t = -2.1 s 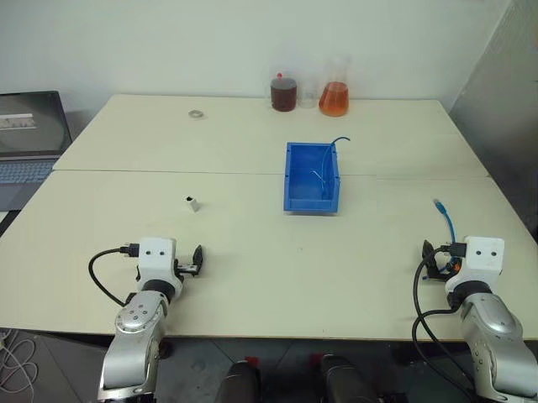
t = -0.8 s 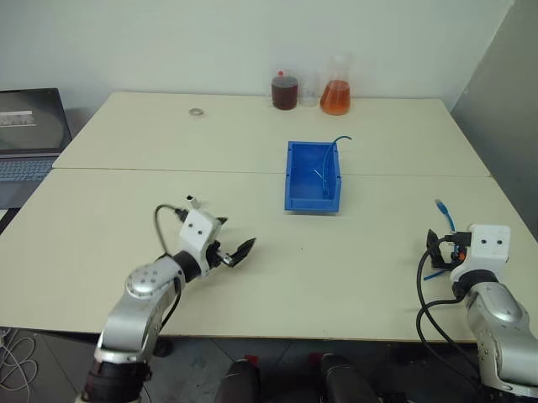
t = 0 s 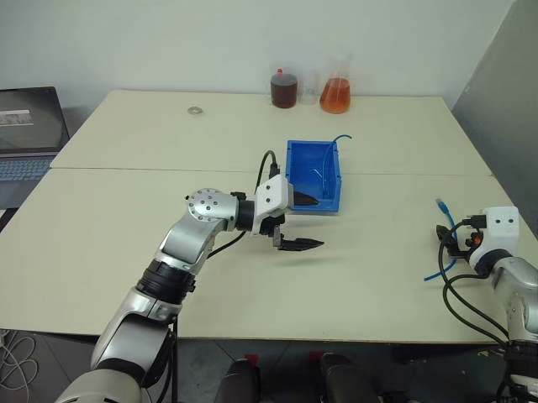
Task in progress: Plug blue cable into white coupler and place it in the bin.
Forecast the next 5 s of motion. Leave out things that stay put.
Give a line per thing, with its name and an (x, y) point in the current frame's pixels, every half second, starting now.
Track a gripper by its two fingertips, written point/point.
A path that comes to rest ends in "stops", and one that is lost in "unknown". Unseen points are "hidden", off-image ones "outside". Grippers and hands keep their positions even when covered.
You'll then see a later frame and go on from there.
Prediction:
blue ethernet cable: (452, 239) (452, 239) (433, 243) (409, 248) (300, 244) (294, 253) (295, 253) (299, 253) (299, 253) (303, 248) (321, 223)
white coupler: (192, 203) (192, 203) (187, 204) (180, 206) (192, 203) (182, 207) (185, 206) (192, 202) stops
left gripper: (319, 202)/(324, 243) (323, 201)/(329, 241) (294, 216)/(305, 253) (258, 234)/(275, 267) (191, 272)/(227, 284) (194, 282)/(232, 292) (199, 268)/(233, 283) (230, 235)/(244, 264) (243, 230)/(246, 259) (250, 232)/(251, 248) (267, 219)/(269, 227)
right gripper: (436, 225)/(469, 218) (430, 227)/(453, 224) (409, 230)/(415, 228) (379, 234)/(381, 232) (271, 235)/(273, 230) (265, 247)/(269, 236) (279, 254)/(287, 224) (312, 251)/(321, 219) (318, 251)/(332, 219) (323, 251)/(339, 221) (316, 240)/(334, 212)

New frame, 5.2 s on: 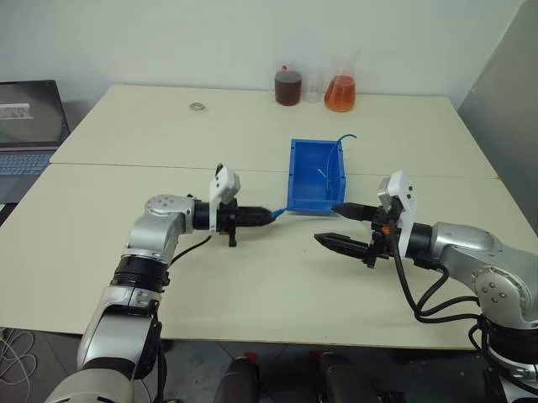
blue ethernet cable: (328, 213) (393, 130) (408, 118) (409, 114) (409, 114) (409, 116) (414, 116) (405, 117) (396, 117) (398, 116) (404, 113)
left gripper: (273, 213)/(276, 218) (304, 171)/(306, 174) (310, 168)/(313, 171) (310, 177)/(313, 181) (310, 182)/(313, 186) (306, 185)/(310, 193) (261, 196)/(277, 213) (179, 213)/(210, 228) (158, 211)/(188, 224) (177, 201)/(201, 216) (184, 197)/(208, 211)
right gripper: (314, 236)/(331, 208) (325, 179)/(336, 169) (312, 177)/(320, 169) (311, 177)/(319, 169) (310, 178)/(316, 173) (312, 183)/(315, 179) (320, 183)/(322, 179) (316, 181)/(319, 178) (311, 180)/(313, 177) (312, 179)/(314, 175) (315, 175)/(318, 172)

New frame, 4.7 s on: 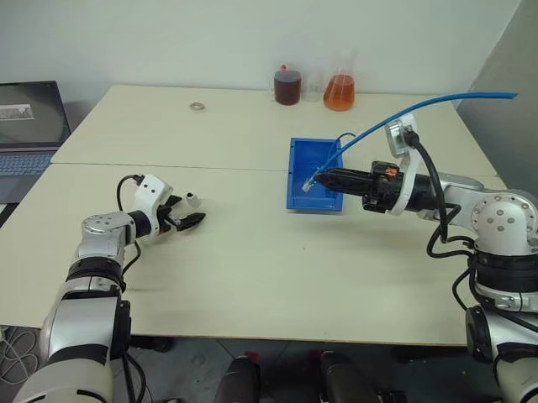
blue ethernet cable: (400, 115) (404, 115) (403, 118) (392, 130) (362, 164) (334, 199) (328, 207) (322, 215) (318, 221) stops
white coupler: (193, 200) (193, 200) (197, 202) (225, 220) (270, 249) (280, 249) (280, 249) (280, 249) (279, 249) (277, 251) (277, 253)
left gripper: (182, 198)/(206, 214) (188, 198)/(206, 209) (197, 200)/(207, 207) (225, 216)/(234, 226) (272, 244)/(277, 258) (282, 243)/(288, 258) (282, 243)/(288, 258) (282, 243)/(288, 258) (280, 243)/(286, 258) (277, 245)/(284, 259) (270, 242)/(275, 266)
right gripper: (313, 178)/(315, 175) (316, 177)/(318, 174) (317, 179)/(319, 176) (313, 189)/(315, 185) (299, 214)/(301, 210) (283, 236)/(285, 232) (281, 239)/(283, 235) (279, 243)/(281, 239) (276, 246)/(278, 241) stops

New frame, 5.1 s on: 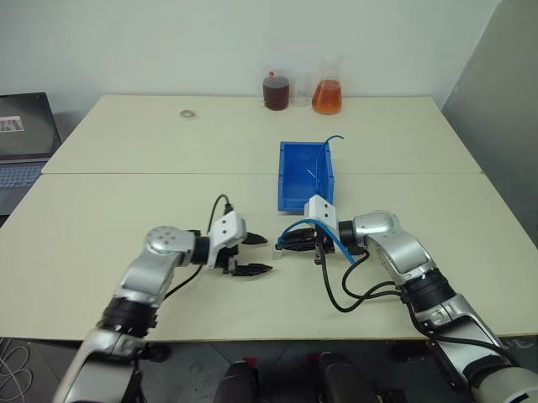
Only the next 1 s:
blue ethernet cable: (316, 223) (312, 173) (301, 128)
white coupler: (277, 253) (298, 217) (313, 181)
left gripper: (268, 241)/(273, 268) (251, 226)/(267, 253) (248, 214)/(272, 238)
right gripper: (275, 247)/(277, 243) (297, 200)/(299, 196) (313, 157)/(316, 152)

